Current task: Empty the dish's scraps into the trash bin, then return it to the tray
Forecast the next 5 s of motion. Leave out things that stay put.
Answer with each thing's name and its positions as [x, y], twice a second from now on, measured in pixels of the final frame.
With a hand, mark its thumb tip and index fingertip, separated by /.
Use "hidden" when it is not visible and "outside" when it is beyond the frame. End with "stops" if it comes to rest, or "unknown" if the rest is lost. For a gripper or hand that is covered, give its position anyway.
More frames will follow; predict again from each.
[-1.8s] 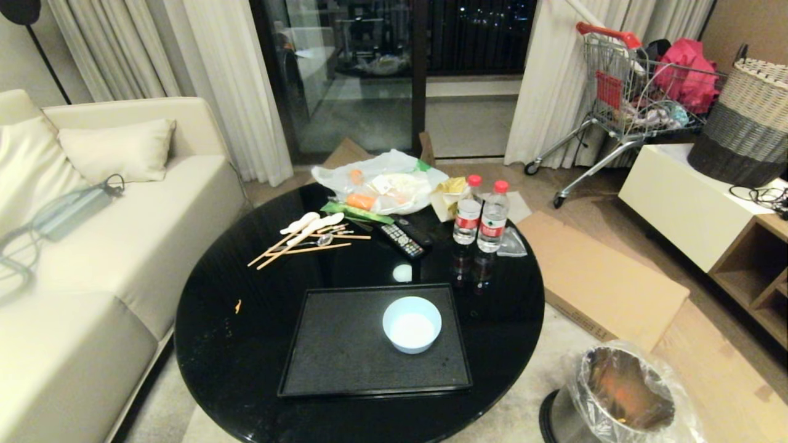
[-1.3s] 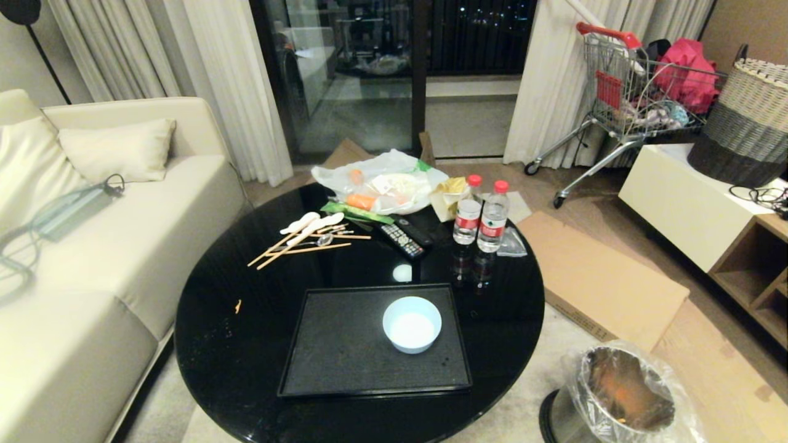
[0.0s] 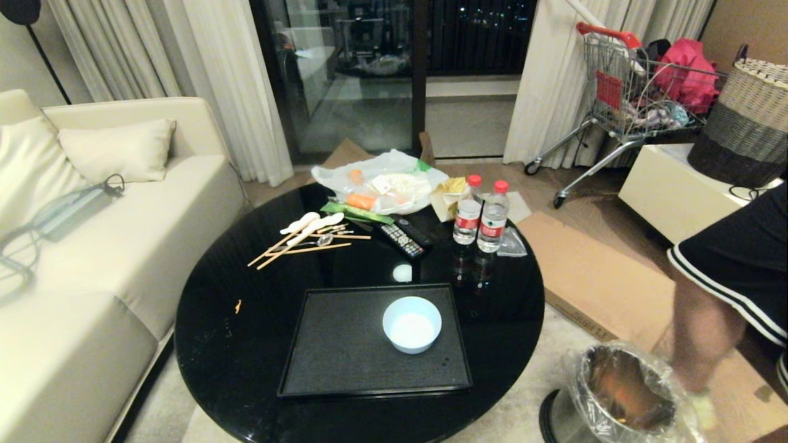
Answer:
metal trash bin with plastic liner: [618, 401] [618, 401] [620, 402] [637, 411] hidden hidden hidden hidden hidden hidden hidden
hand on the right: outside [593, 149]/[584, 156] [627, 133]/[613, 144] [668, 126]/[653, 135] [696, 148]/[679, 156] [738, 185]/[719, 181] outside outside outside outside outside

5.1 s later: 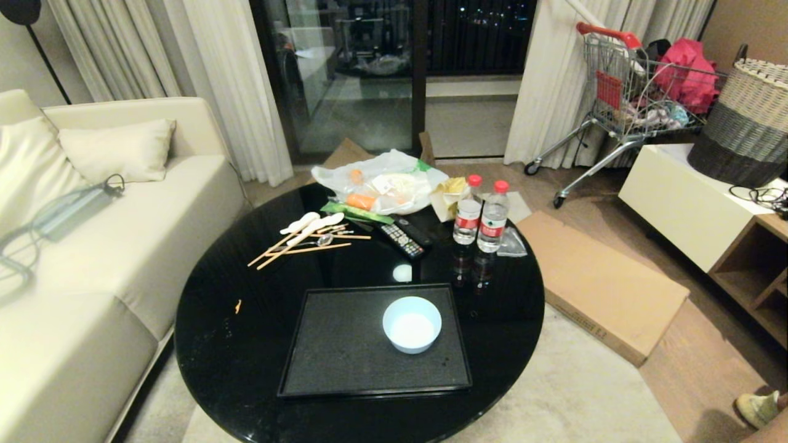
orange and yellow food scraps: hidden hidden hidden hidden hidden hidden hidden hidden hidden [502, 288] [415, 322]
hand on the left: outside outside outside outside outside outside outside outside outside [497, 287]/[506, 282] [416, 315]/[418, 324]
hand on the right: outside outside outside outside outside outside outside outside [674, 117]/[665, 128] [710, 116]/[701, 117] outside

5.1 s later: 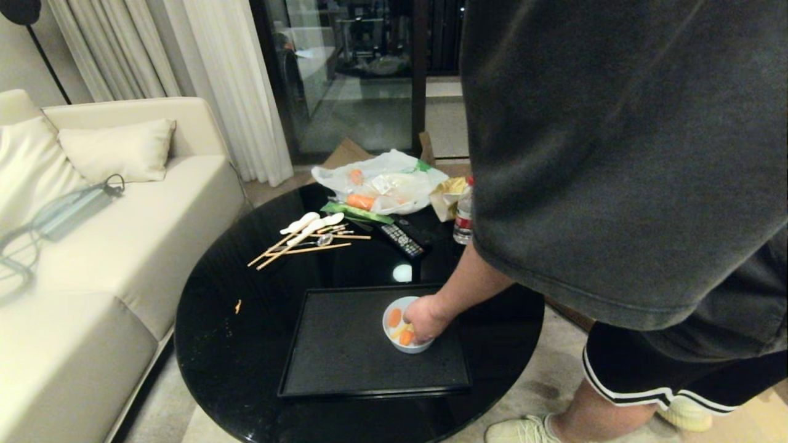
light blue bowl: [411, 325] [403, 325] [395, 325] [389, 325] stops
orange and yellow food scraps: [403, 327] [397, 329] [391, 330] stops
hand on the left: [404, 319]/[405, 330] [516, 280]/[514, 290] [628, 240]/[622, 251] outside outside outside outside outside outside outside outside

